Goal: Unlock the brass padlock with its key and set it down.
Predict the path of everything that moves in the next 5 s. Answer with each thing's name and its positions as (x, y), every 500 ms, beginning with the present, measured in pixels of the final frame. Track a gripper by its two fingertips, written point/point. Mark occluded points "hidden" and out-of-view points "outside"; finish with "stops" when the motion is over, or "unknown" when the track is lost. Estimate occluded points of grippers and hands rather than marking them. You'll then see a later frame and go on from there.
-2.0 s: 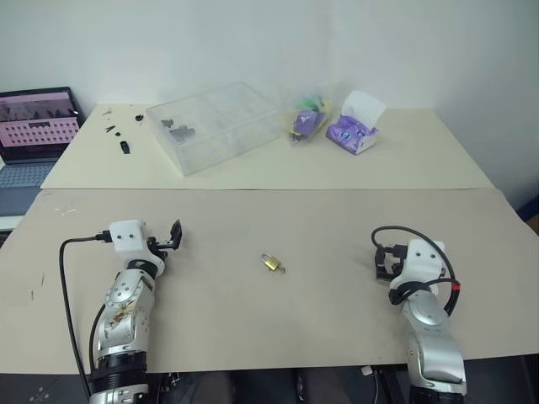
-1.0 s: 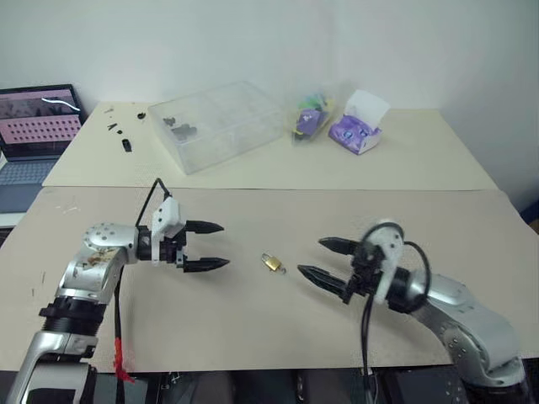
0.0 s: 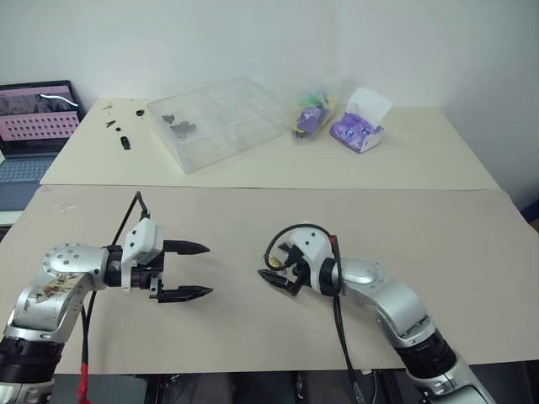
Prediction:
brass padlock: (271, 263) (271, 262) (258, 255) (235, 273) (224, 292) (219, 300) (221, 299) (223, 291) (218, 275) (226, 237) (231, 235)
small silver key: (282, 269) hidden hidden hidden (233, 297) (233, 297) (236, 296) (238, 289) (233, 275) (237, 238) (243, 237)
left gripper: (210, 250)/(213, 290) (214, 250)/(216, 291) (217, 244)/(221, 285) (216, 241)/(221, 282) (214, 239)/(220, 280) (219, 256)/(224, 298) (226, 273)/(228, 313) (231, 272)/(234, 302) (228, 265)/(230, 283) (240, 232)/(241, 246) (246, 231)/(245, 245)
right gripper: (258, 271)/(279, 247) (265, 268)/(277, 253) (255, 261)/(263, 249) (237, 275)/(241, 257) (232, 288)/(235, 260) (249, 288)/(253, 256) (278, 261)/(293, 235) (287, 252)/(305, 226) (289, 263)/(304, 234) (281, 239)/(287, 210) (263, 251)/(263, 226)

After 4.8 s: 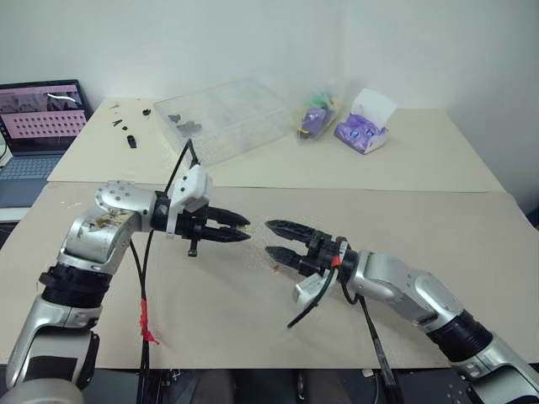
brass padlock: (236, 227) (225, 246) (232, 243) (239, 241) (245, 238) (245, 236) (246, 236) (246, 235) (247, 235) stops
small silver key: (246, 228) (237, 250) (245, 247) (253, 245) (259, 242) (259, 240) (260, 239) (260, 239) (260, 237) (262, 237) hidden
left gripper: (250, 223)/(250, 237) (241, 243)/(237, 258) (247, 240)/(244, 255) (253, 237)/(251, 252) (259, 235)/(258, 249) (259, 233)/(257, 247) (259, 232)/(258, 246) (260, 231)/(259, 246) (261, 231)/(259, 245) (262, 231)/(260, 245) (265, 226)/(263, 242)
right gripper: (265, 248)/(265, 223) (260, 256)/(259, 231) (260, 253)/(259, 233) (259, 250)/(259, 234) (258, 244)/(258, 238) (257, 242)/(257, 237) (257, 241)/(257, 237) (255, 244)/(256, 229) (256, 241)/(256, 222) (254, 241)/(253, 225) (250, 238)/(249, 225)

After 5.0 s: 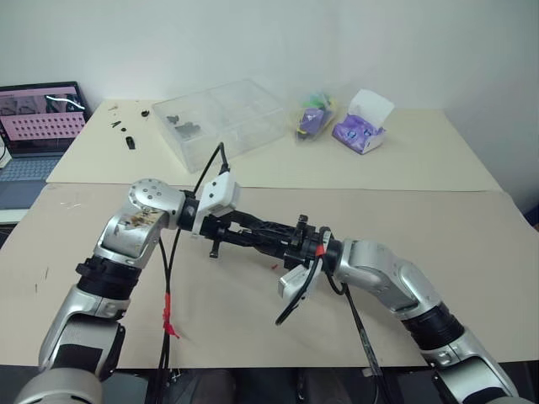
left gripper: (265, 226)/(263, 242) (265, 224)/(263, 241) (265, 223)/(262, 240) (264, 222)/(261, 239) (265, 223)/(262, 239) (265, 223)/(262, 239) (264, 222)/(260, 240) (261, 215)/(256, 244) (263, 215)/(258, 250) (250, 212)/(248, 239) (240, 209)/(239, 222)

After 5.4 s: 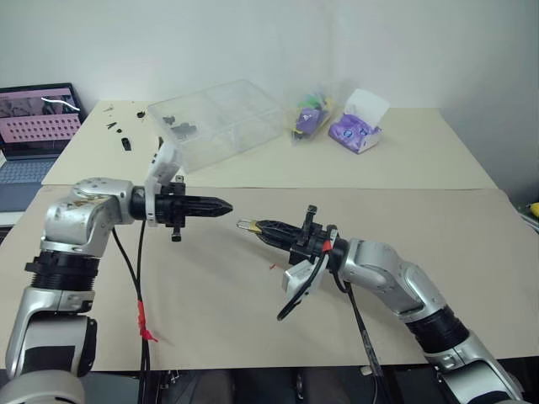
brass padlock: (249, 226) (250, 229) (251, 228) (257, 221) (258, 208) (261, 211) (267, 214) (266, 214) (260, 206) stops
left gripper: (232, 207)/(232, 210) (249, 219)/(248, 222) (249, 219)/(248, 223) (252, 221)/(251, 225) (254, 221)/(253, 225) (256, 221)/(255, 224) (257, 216)/(256, 220) (256, 209)/(255, 213) stops
right gripper: (254, 231)/(256, 223) (255, 233)/(257, 225) (256, 232)/(258, 224) (261, 225)/(263, 218) (262, 213)/(265, 205) (265, 215)/(267, 208) (270, 218)/(273, 210) (269, 219)/(272, 211) (263, 211)/(265, 203) stops

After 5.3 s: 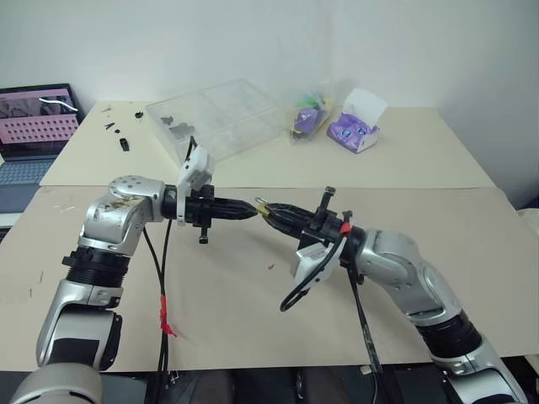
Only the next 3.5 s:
brass padlock: (264, 208) (267, 225) (261, 251) (253, 268) (254, 270) stops
left gripper: (257, 210)/(256, 214) (241, 203)/(240, 205) (229, 216)/(228, 219) (227, 235)/(225, 238) (219, 256)/(217, 259) (219, 255)/(218, 259) (210, 241)/(210, 244) (141, 193)/(145, 194)
right gripper: (262, 215)/(265, 205) (266, 230)/(269, 221) (260, 257)/(262, 249) (252, 274)/(253, 267) (254, 276)/(255, 264) (266, 282)/(267, 255) (312, 270)/(325, 249) (400, 237)/(431, 236)

